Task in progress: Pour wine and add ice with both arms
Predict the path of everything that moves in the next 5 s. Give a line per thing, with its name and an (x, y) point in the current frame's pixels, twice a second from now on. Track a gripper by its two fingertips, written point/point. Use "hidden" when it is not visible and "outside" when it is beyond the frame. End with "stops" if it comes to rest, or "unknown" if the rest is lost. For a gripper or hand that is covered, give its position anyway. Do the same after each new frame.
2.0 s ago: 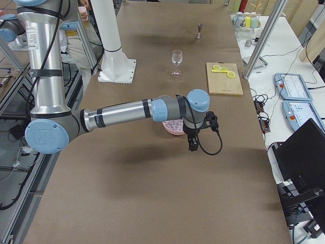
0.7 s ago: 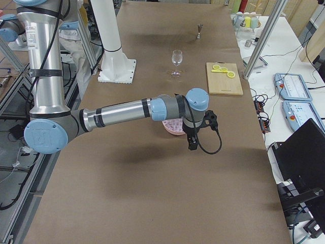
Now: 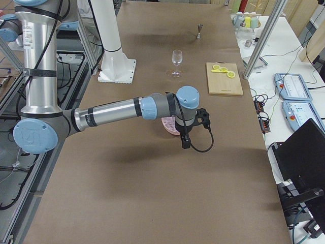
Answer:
robot's left gripper: outside outside/(186, 0) (196, 6)/(191, 10) (197, 12)/(194, 16) (198, 16)/(194, 21) (196, 22)/(193, 27) (197, 26)/(195, 30) (198, 26)/(196, 31) (197, 28)/(196, 33) stops

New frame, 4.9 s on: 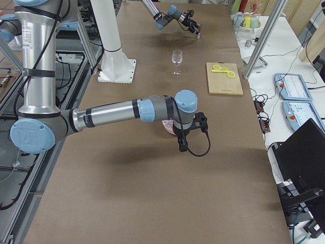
robot's left gripper: (197, 30)/(196, 35) (198, 31)/(197, 36) (198, 31)/(197, 35) (198, 31)/(197, 35) (199, 32)/(198, 34) (199, 31)/(199, 33) (200, 31)/(200, 33) (202, 29)/(202, 30) (205, 27)/(204, 28) (205, 27)/(204, 29) (201, 34)/(199, 36)
robot's right gripper: (177, 133)/(181, 149) (178, 133)/(182, 149) (178, 133)/(182, 149) (178, 133)/(182, 149) (178, 133)/(182, 149) (177, 133)/(181, 149) (177, 134)/(181, 150) (177, 133)/(181, 149) (178, 133)/(182, 149) (183, 125)/(186, 141) (185, 119)/(186, 135)

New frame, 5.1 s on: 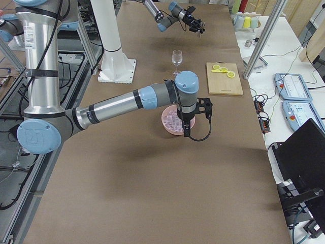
steel jigger: (202, 29) (198, 32) (195, 35) (190, 37) (186, 39) (183, 40) (182, 41) (184, 40) stops
robot's left gripper: (200, 34)/(198, 36) (198, 36)/(195, 38) (195, 38)/(193, 40) (194, 40)/(191, 42) (190, 41)/(188, 43) (185, 45)/(183, 47) (185, 44)/(184, 46) (187, 43)/(186, 45) stops

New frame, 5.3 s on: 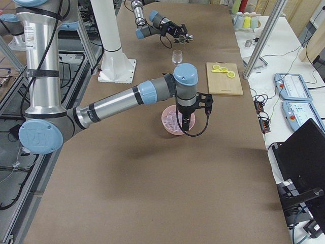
steel jigger: (185, 39) (190, 34) (194, 30) (198, 27) (201, 24) (204, 22) (206, 21) stops
robot's left gripper: (189, 40)/(188, 43) (193, 36)/(191, 39) (195, 33)/(193, 35) (199, 30)/(198, 32) (204, 27)/(203, 28) (206, 25)/(206, 26) stops
robot's right gripper: (188, 115)/(187, 130) (189, 114)/(187, 130) (187, 110)/(186, 125) (184, 107)/(185, 121) (181, 103)/(183, 116) (175, 102)/(179, 114) (175, 104)/(179, 114) (178, 111)/(181, 120) (177, 117)/(178, 123) (177, 120)/(177, 121) (180, 116)/(180, 116)

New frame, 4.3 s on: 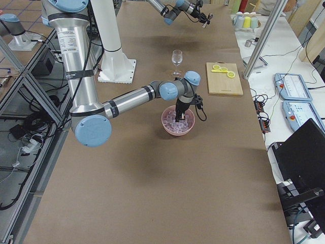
steel jigger: (208, 21) (208, 21) (208, 22) (209, 23) (209, 24) (208, 25) (208, 27) (207, 29) (206, 29) stops
robot's left gripper: (207, 24)/(207, 25) (207, 23)/(207, 25) (207, 24)/(207, 26) (208, 25)/(208, 26) (209, 25)/(209, 26) (208, 28)/(208, 29) (207, 29)/(207, 30) (206, 29)/(206, 31) (205, 28)/(206, 32) (201, 27)/(201, 31) (195, 24)/(194, 28)
robot's right gripper: (176, 120)/(177, 122) (179, 117)/(179, 117) (181, 114)/(181, 114) (180, 108)/(182, 117) (181, 106)/(183, 118) (181, 106)/(183, 118) (181, 105)/(183, 117) (181, 105)/(183, 117) (180, 105)/(183, 117) stops

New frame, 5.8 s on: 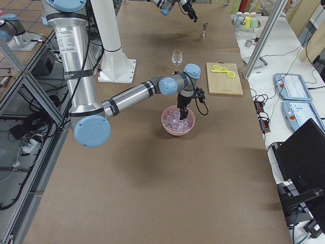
clear ice cube: (177, 121) (177, 121) (177, 121) (177, 121) (177, 121) (178, 116) (182, 94) (186, 74) (181, 65) (176, 57) (174, 52)
robot's left gripper: (194, 20)/(193, 23) (195, 20)/(194, 23) (195, 20)/(194, 23) (195, 20)/(194, 22) (196, 18)/(195, 21) (196, 16)/(195, 19) (194, 8)/(193, 9) (192, 4)/(190, 4) (191, 1)/(190, 2) stops
robot's right gripper: (178, 109)/(181, 120) (175, 112)/(178, 123) (175, 114)/(177, 123) (175, 117)/(176, 124) (175, 119)/(175, 122) (178, 112)/(178, 116) (186, 92)/(187, 95) (186, 72)/(186, 75) (179, 59)/(179, 62) (174, 52)/(174, 55) (175, 50)/(175, 52)

